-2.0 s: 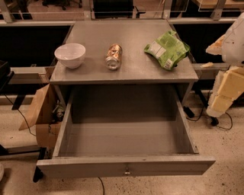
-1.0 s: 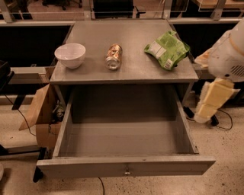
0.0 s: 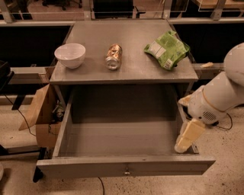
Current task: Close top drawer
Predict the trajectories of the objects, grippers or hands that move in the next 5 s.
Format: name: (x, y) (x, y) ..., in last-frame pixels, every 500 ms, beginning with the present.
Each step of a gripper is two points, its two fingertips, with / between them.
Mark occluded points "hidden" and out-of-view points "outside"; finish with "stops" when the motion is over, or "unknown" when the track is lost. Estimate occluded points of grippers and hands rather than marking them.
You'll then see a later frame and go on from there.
grey top drawer: (125, 132) (125, 132) (125, 132) (125, 132) (125, 131) (126, 129) (127, 127) (126, 126) (125, 124) (126, 122) (126, 120)
robot gripper with yellow fingers: (178, 150)/(179, 102) (172, 167)/(173, 119) (163, 179)/(165, 133) (158, 176)/(160, 143) (154, 166)/(155, 149) (153, 162)/(154, 147) (154, 158)/(155, 144) (152, 156)/(153, 143) (151, 153)/(152, 140) (151, 152)/(156, 125) (150, 149)/(155, 122)

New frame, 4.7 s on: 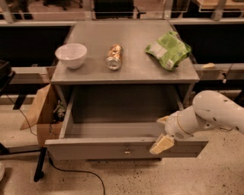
grey top drawer: (126, 121) (126, 120) (125, 118) (125, 116) (125, 115) (125, 114) (125, 113) stops
robot gripper with yellow fingers: (151, 152)/(157, 121) (150, 147)/(155, 123) (148, 142)/(152, 124) (147, 138)/(150, 125) (147, 135)/(149, 123) (147, 133)/(149, 121) (147, 130)/(150, 116) (149, 126)/(155, 103) (150, 121)/(160, 87) (150, 121)/(160, 88) (151, 119)/(161, 87)

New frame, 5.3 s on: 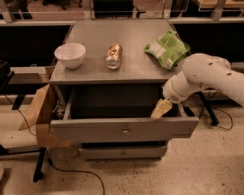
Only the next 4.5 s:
grey top drawer: (125, 112) (125, 112) (125, 112) (125, 112) (125, 112) (125, 111) (125, 110) (125, 109) (124, 105) (124, 102)
robot gripper with yellow fingers: (152, 117)/(162, 87) (155, 113)/(158, 98) (155, 113)/(156, 110) (151, 121)/(152, 118) (147, 129)/(148, 127) (144, 134)/(145, 131) (145, 130)/(146, 128) (148, 132)/(152, 117) (150, 136)/(157, 107) (151, 139)/(159, 101)

